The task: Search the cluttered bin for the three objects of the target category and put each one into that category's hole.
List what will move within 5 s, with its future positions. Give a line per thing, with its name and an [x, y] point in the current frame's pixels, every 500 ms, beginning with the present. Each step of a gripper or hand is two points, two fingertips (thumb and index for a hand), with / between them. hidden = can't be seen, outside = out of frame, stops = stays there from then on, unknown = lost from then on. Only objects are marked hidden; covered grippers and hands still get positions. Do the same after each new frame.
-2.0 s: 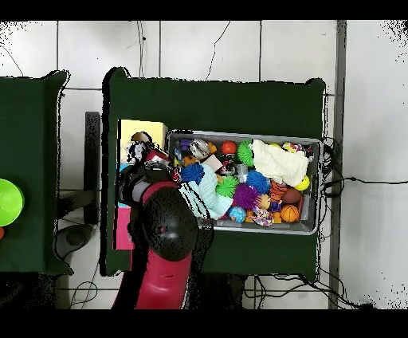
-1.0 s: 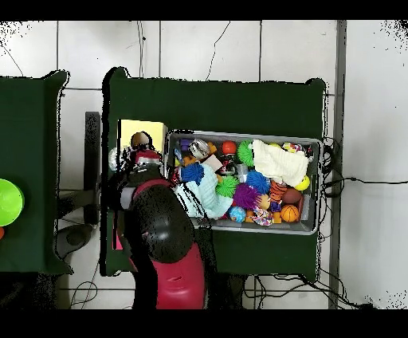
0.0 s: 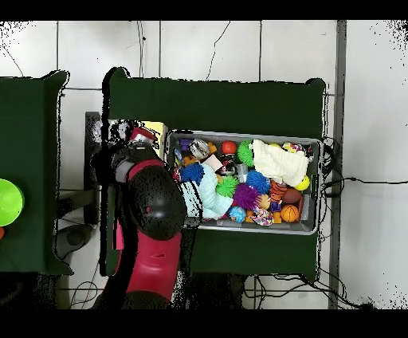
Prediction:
robot hand: [100, 138]/[97, 126] [115, 139]/[112, 127] [123, 142]/[120, 132] [133, 144]/[131, 136] [133, 145]/[132, 136] [135, 145]/[134, 137] [138, 147]/[136, 138] [141, 151]/[139, 143] [140, 153]/[138, 145] [131, 152]/[129, 142] [121, 153]/[117, 143]
gripper: [132, 127]/[127, 138] [138, 130]/[133, 140] [145, 133]/[139, 142] [150, 136]/[145, 144] [147, 137]/[142, 146] [150, 136]/[145, 145] [156, 139]/[151, 147] [160, 145]/[156, 153] [158, 148]/[154, 156] [147, 141]/[143, 150] [140, 139]/[136, 148]

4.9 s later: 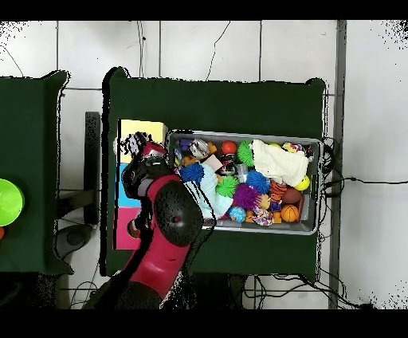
robot hand: [120, 152]/[117, 143] [120, 154]/[116, 144] [111, 157]/[108, 146] [85, 169]/[80, 160] [91, 171]/[86, 161] [122, 174]/[119, 165] [130, 180]/[127, 171] [128, 187]/[126, 179] [132, 190]/[130, 182] [133, 189]/[131, 181] [130, 187]/[128, 178]
gripper: [141, 139]/[137, 148] [141, 140]/[137, 149] [125, 146]/[121, 155] [104, 157]/[101, 165] [115, 157]/[111, 166] [139, 161]/[135, 169] [144, 168]/[139, 175] [140, 176]/[136, 183] [146, 178]/[142, 185] [149, 175]/[144, 182] [144, 173]/[140, 180]

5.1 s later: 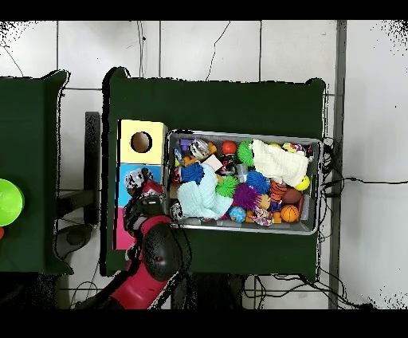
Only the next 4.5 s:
robot hand: [129, 187]/[127, 178] [108, 178]/[103, 169] [104, 176]/[100, 167] [104, 175]/[100, 166] [113, 179]/[110, 170] [115, 180]/[112, 171] [115, 181]/[112, 172] [114, 184]/[111, 175] [110, 188]/[106, 179] [106, 190]/[101, 182]
gripper: [147, 174]/[142, 180] [130, 167]/[126, 174] [125, 163]/[121, 170] [126, 163]/[122, 170] [129, 166]/[125, 173] [133, 168]/[129, 175] [134, 169]/[130, 176] [136, 169]/[132, 176] [129, 175]/[125, 181] [128, 176]/[124, 183]

